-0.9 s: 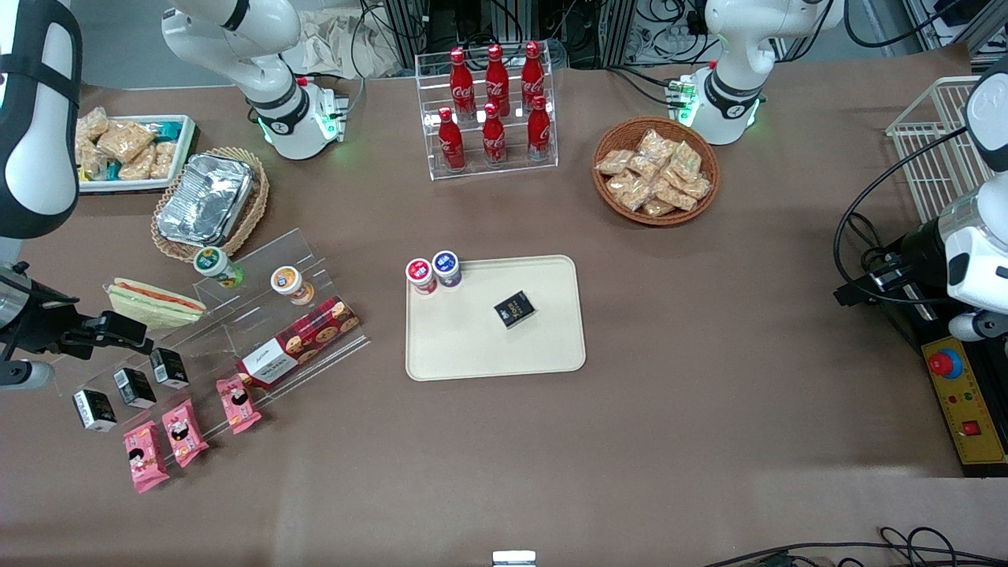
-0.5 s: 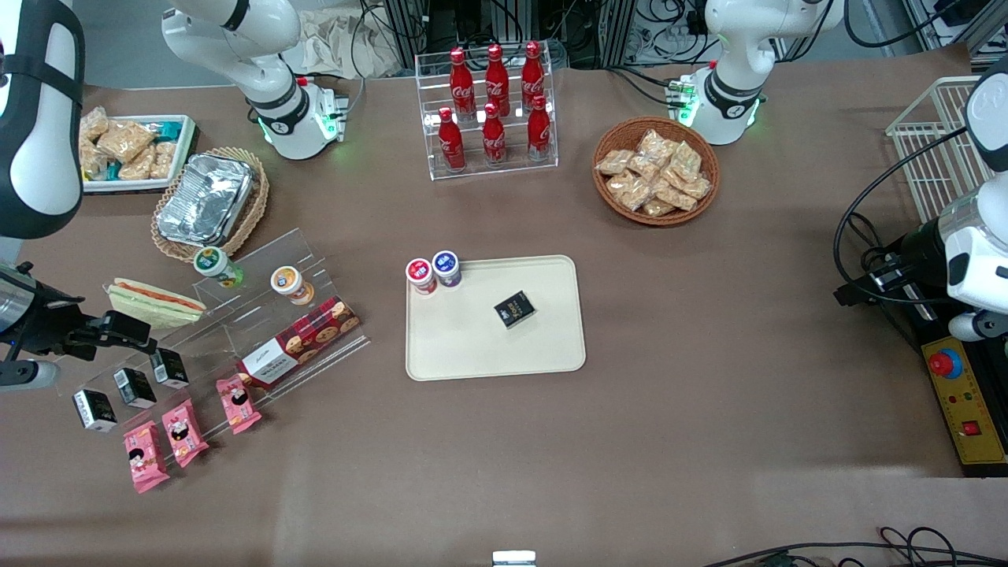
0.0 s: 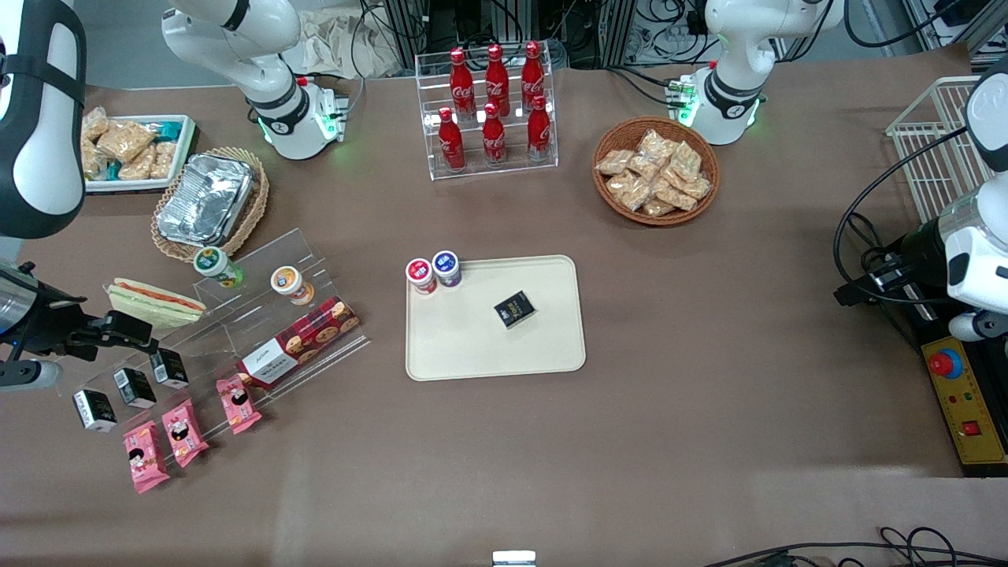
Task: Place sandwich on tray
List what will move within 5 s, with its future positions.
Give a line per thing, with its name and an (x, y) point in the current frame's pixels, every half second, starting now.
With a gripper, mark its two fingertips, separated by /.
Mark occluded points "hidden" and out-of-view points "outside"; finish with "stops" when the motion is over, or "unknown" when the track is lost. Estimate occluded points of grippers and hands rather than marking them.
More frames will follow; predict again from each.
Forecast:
wrapped triangular sandwich: (154, 306) (154, 306) (154, 306) (154, 306) (154, 306) (154, 306) (154, 306) (154, 306) (154, 306) (154, 311) (136, 325)
gripper: (99, 354)/(155, 348) (64, 318)/(125, 313) (66, 303)/(124, 299) (83, 294)/(137, 290) (96, 284)/(139, 298) (93, 270)/(116, 305) (114, 264)/(130, 304) (121, 270)/(134, 309) (125, 282)/(138, 321) (131, 297)/(139, 321) (104, 318)/(108, 327)

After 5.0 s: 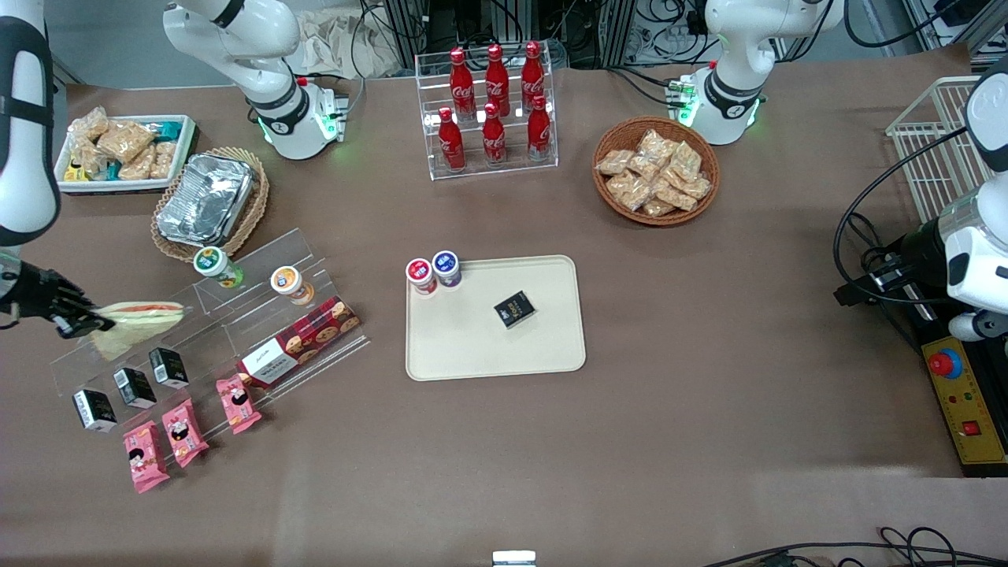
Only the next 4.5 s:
wrapped triangular sandwich: (134, 324) (162, 335) (190, 346) (247, 351) (367, 345) (447, 358) (476, 350) (486, 353) stops
gripper: (107, 316)/(112, 326) (73, 336)/(80, 341) (117, 347)/(126, 348) (218, 338)/(229, 333) (352, 327)/(361, 319) (441, 346)/(446, 338) (470, 343)/(474, 332) (464, 351)/(481, 320) (432, 352)/(463, 318) (359, 336)/(410, 315)

